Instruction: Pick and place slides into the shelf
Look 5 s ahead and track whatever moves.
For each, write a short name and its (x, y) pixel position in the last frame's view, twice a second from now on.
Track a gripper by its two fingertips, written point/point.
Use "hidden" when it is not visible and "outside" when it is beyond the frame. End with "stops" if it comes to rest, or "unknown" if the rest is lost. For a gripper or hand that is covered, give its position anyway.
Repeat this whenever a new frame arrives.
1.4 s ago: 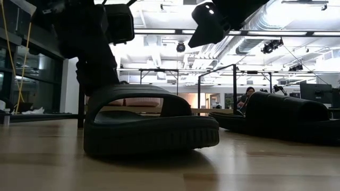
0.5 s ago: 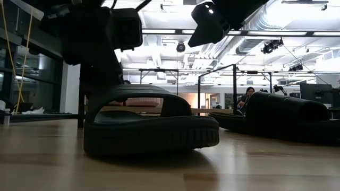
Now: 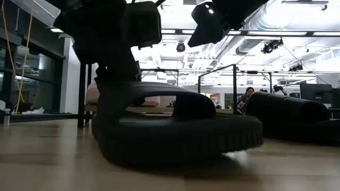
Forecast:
black slide sandal: (175, 127) (175, 126) (175, 125) (175, 124) (186, 112) (184, 89) (179, 57) (173, 22) (169, 0) stops
robot's left gripper: (138, 99)/(132, 75) (138, 102)/(132, 81) (138, 102)/(132, 81) (135, 90)/(135, 89) (152, 78)/(152, 76) (143, 80)/(143, 79) (146, 28)/(146, 28) outside outside outside outside
robot's right gripper: (190, 44)/(198, 38) (190, 44)/(198, 38) (190, 44)/(198, 38) (190, 44)/(198, 38) (190, 44)/(198, 38) (198, 26)/(205, 19) outside outside outside outside outside

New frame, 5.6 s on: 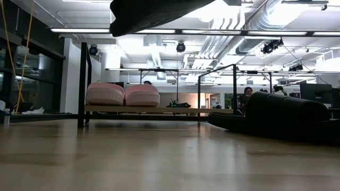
black slide sandal: (169, 0) (165, 0) (162, 0) (160, 2) (162, 4) (162, 5) (161, 5) (161, 5) (162, 1) (160, 0) (158, 1)
robot's left gripper: outside outside outside outside outside outside outside outside outside outside (145, 6)/outside

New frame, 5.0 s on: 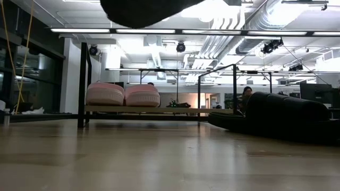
black slide sandal: (157, 0) (175, 13) (194, 27) (210, 38) (210, 44) (206, 56) (202, 70) (198, 77) (192, 88) (189, 90) (186, 94)
robot's left gripper: (144, 6)/outside (144, 4)/outside (144, 4)/outside (144, 3)/outside outside outside outside outside outside stops
robot's right gripper: outside outside (205, 12)/(205, 12) (211, 28)/(211, 28) (218, 35)/(218, 35) (211, 51)/(211, 51) (207, 60)/(207, 60) (202, 68)/(202, 68) (196, 78)/(196, 78) (194, 82)/(194, 82) (188, 87)/(188, 87)

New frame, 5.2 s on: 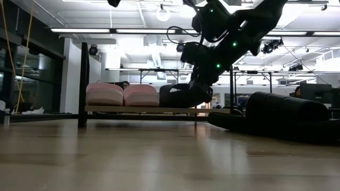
black slide sandal: (184, 95) (182, 96) (181, 96) (178, 97) (176, 97) stops
robot's right gripper: (186, 92)/(186, 92) (182, 92)/(182, 92) (181, 92)/(181, 92) (180, 93)/(180, 93) (178, 94)/(179, 90) (177, 94)/(179, 89) (178, 94)/(180, 87) (174, 83)/(175, 77) (176, 76)/(176, 68) (194, 47)/(194, 42) (230, 34)/(225, 34)

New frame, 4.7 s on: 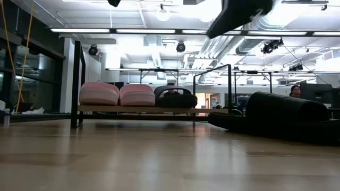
robot's right gripper: (208, 37)/(207, 35) (237, 28)/(231, 30) (258, 31)/(249, 34) (275, 42)/(263, 44) (306, 69)/(289, 67) (310, 65)/(294, 66) (332, 70)/(309, 71) (330, 81)/(308, 77) (318, 99)/(301, 90) (325, 104)/(306, 92) (312, 109)/(298, 96)

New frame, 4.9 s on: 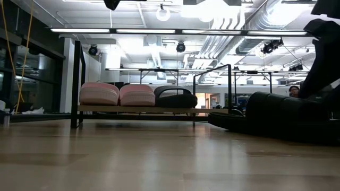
black slide sandal: (285, 120) (282, 118) (279, 116) (276, 114) (277, 116) (277, 116) (276, 114) (274, 109) (268, 89) (265, 77) (258, 73)
robot's right gripper: (316, 110)/(301, 96) (304, 106)/(292, 93) (297, 109)/(287, 95) (286, 100)/(278, 86) (290, 104)/(282, 90) (285, 105)/(279, 94) (281, 99)/(280, 98) (280, 95)/(280, 95) (270, 61)/(270, 61) (269, 48)/(269, 48) (261, 46)/(261, 46)

